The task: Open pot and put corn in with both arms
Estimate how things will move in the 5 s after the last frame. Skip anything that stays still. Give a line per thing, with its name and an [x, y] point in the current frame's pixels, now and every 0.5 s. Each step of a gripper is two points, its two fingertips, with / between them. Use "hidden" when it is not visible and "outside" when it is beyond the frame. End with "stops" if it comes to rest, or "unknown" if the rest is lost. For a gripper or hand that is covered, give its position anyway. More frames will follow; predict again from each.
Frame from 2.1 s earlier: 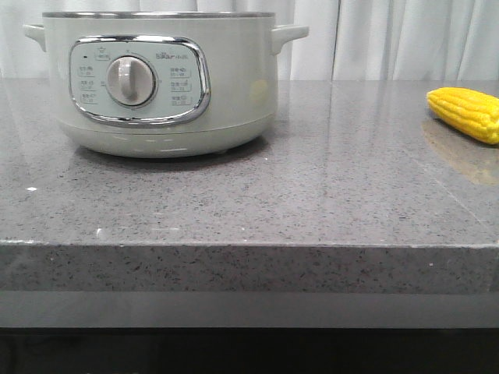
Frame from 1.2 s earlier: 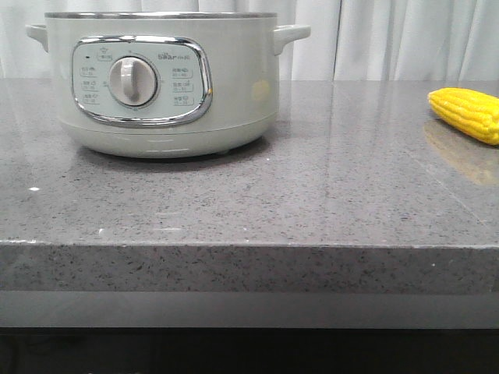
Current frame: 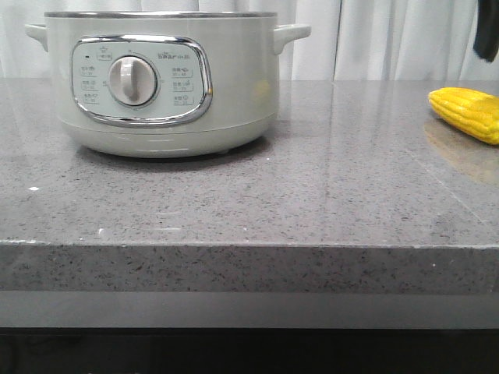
yellow corn cob: [471, 116] [472, 116] [471, 103] hidden [213, 0] hidden hidden hidden hidden hidden hidden
robot's right gripper: [496, 41]/outside [455, 116]/outside [464, 109]/outside outside outside [178, 17]/[220, 29] outside outside outside outside outside

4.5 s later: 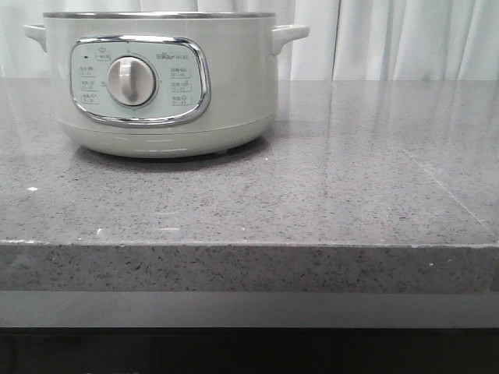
glass pot lid with steel rim: hidden hidden hidden [143, 0] [153, 1] [158, 4] stops

